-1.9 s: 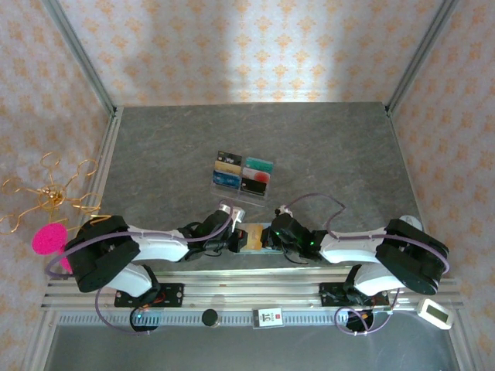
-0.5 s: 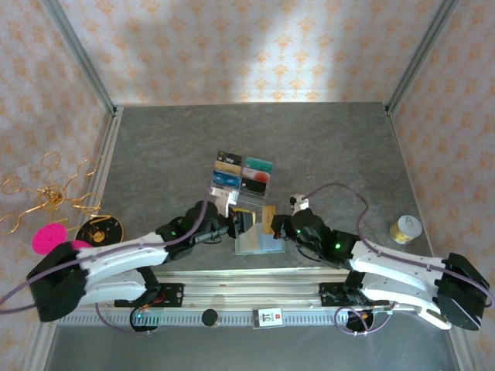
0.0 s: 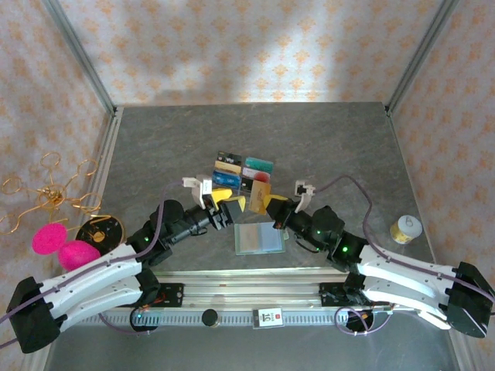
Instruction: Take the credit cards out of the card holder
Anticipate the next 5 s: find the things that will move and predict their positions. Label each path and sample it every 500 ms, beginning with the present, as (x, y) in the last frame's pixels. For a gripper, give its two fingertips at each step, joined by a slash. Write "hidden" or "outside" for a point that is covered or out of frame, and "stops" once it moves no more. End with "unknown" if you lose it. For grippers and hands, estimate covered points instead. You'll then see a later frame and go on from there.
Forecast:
gold credit card: (259, 197) (254, 188) (247, 192) (241, 195) (235, 196) (230, 197) (230, 200) (234, 198) (246, 182) (250, 174) (247, 171)
clear acrylic card stand: (242, 179) (242, 179) (242, 179) (242, 179) (242, 179) (242, 179) (248, 178) (257, 177) stops
robot's left gripper: (232, 191)/(244, 198) (233, 198)/(240, 204) (237, 200)/(239, 203) (238, 200)/(238, 200) (229, 201)/(229, 201) (226, 204)/(226, 204) (225, 206)/(225, 206) (227, 207)/(227, 207) (239, 189)/(239, 189) (236, 178)/(236, 178) (232, 166)/(232, 166)
robot's right gripper: (266, 197)/(266, 197) (263, 188)/(263, 188) (252, 193)/(252, 193) (249, 193)/(249, 193) (263, 196)/(274, 199) (264, 195)/(274, 197) (269, 194)/(272, 195) (287, 189)/(294, 190) (291, 188)/(299, 189) (291, 192)/(298, 193) (290, 192)/(297, 193)

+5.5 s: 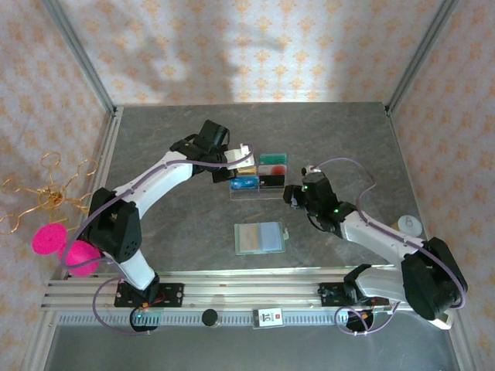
gold credit card: (248, 238) (248, 238) (248, 238) (248, 238) (248, 238) (248, 238) hidden hidden (241, 243) stops
green card holder wallet: (260, 238) (260, 238) (260, 238) (260, 238) (260, 238) (260, 238) (259, 239) (257, 240) (252, 242) stops
robot's left gripper: (236, 168)/(236, 168) (239, 169)/(239, 169) (240, 169)/(240, 169) (239, 166)/(239, 168) (236, 161)/(237, 166) (239, 141)/(246, 149) (222, 190)/(230, 194) (216, 198)/(222, 199) (231, 227)/(231, 227) (248, 235)/(248, 235) (263, 234)/(263, 234)
robot's right gripper: (287, 190)/(295, 191) (287, 190)/(295, 191) (286, 188)/(294, 189) (285, 188)/(293, 189) (284, 188)/(292, 189) (269, 196)/(278, 195) (246, 235)/(255, 230) (246, 235)/(248, 234) (246, 235)/(246, 235) (250, 231)/(258, 229) (267, 227)/(275, 226)

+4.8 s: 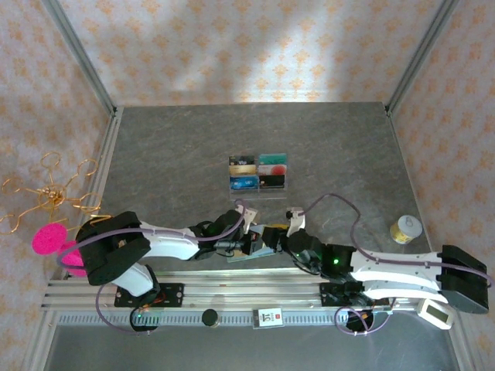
gold credit card: (241, 243) (240, 243) (239, 243) (239, 243) (242, 242) (247, 241) (250, 240) (253, 227) (256, 211) (256, 190) (249, 175)
robot's left gripper: (265, 240)/(265, 240) (247, 228)/(247, 228) (225, 237)/(225, 237) (228, 241)/(228, 241) (231, 241)/(231, 241) (232, 238)/(232, 238) (242, 241)/(242, 241) (244, 240)/(244, 240) (245, 221)/(248, 222) (232, 193)/(238, 195) (229, 186)/(231, 188)
robot's right gripper: (264, 227)/(272, 226) (258, 231)/(263, 231) (245, 239)/(247, 239) (245, 237)/(249, 237) (248, 236)/(248, 236) (257, 235)/(257, 235) (255, 235)/(259, 236) (256, 234)/(256, 234) (269, 218)/(269, 218) (261, 186)/(261, 186) (254, 168)/(254, 168)

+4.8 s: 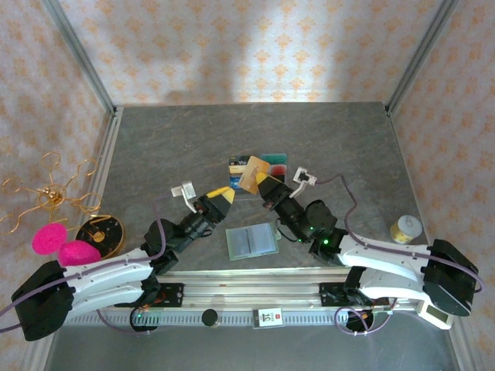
gold credit card: (253, 175) (242, 175) (237, 168) (241, 152) (243, 154) (247, 162) (247, 167) (245, 168) (246, 166) (245, 168) (243, 170)
robot's left gripper: (230, 188)/(233, 190) (229, 185)/(230, 187) (227, 184)/(227, 184) (228, 162)/(228, 162) (243, 171)/(243, 171) (239, 160)/(239, 160) (238, 168)/(238, 168) (238, 165)/(238, 165) (239, 163)/(239, 163) (238, 164)/(238, 164) (239, 151)/(241, 157)
robot's right gripper: (260, 173)/(260, 173) (248, 170)/(248, 170) (240, 173)/(240, 173) (275, 180)/(276, 180) (286, 188)/(287, 188) (291, 175)/(292, 175) (293, 162)/(293, 163) (290, 163)/(291, 163) (288, 162)/(288, 163) stops

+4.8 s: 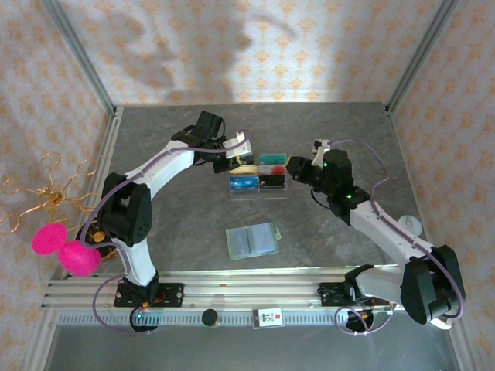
robot's left gripper: (238, 158)/(239, 163) (238, 133)/(243, 140) (226, 176)/(232, 178) (220, 185)/(225, 186) (230, 210)/(230, 210) (230, 229)/(230, 229) (248, 242)/(248, 242) (251, 231)/(252, 231) (225, 239)/(225, 239) stops
robot's right gripper: (288, 161)/(290, 161) (271, 174)/(277, 175) (238, 237)/(246, 233) (237, 242)/(242, 240) (244, 239)/(244, 239) (240, 237)/(241, 237) (251, 229)/(257, 228) (259, 231)/(264, 230) (233, 243)/(236, 242) (240, 241)/(244, 241) (242, 240)/(242, 240)

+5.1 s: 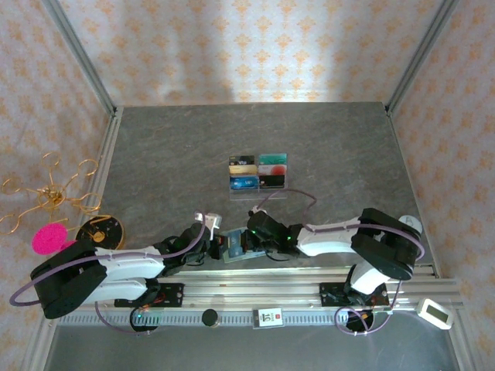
blue credit card: (237, 243) (245, 243) (246, 243) (249, 243) (250, 243) (250, 243) (250, 243) (252, 243) (259, 243) stops
green card holder wallet: (247, 243) (255, 244) (256, 243) (259, 243) (261, 243) stops
robot's left gripper: (229, 239)/(229, 239) (232, 237)/(232, 237) (241, 242)/(241, 242) (241, 242)/(241, 242) (241, 244)/(241, 244) (246, 237)/(246, 237) (245, 241)/(245, 241) (245, 240)/(245, 240) (243, 241)/(243, 241) (253, 242)/(253, 242) (255, 241)/(255, 241)
robot's right gripper: (243, 239)/(243, 239) (253, 240)/(253, 240) (254, 239)/(254, 239) (259, 239)/(259, 239) (260, 240)/(260, 240) (260, 240)/(261, 240) (256, 240)/(259, 240) (259, 239)/(259, 239) (268, 241)/(268, 241) (268, 241)/(268, 241) (264, 242)/(266, 242)

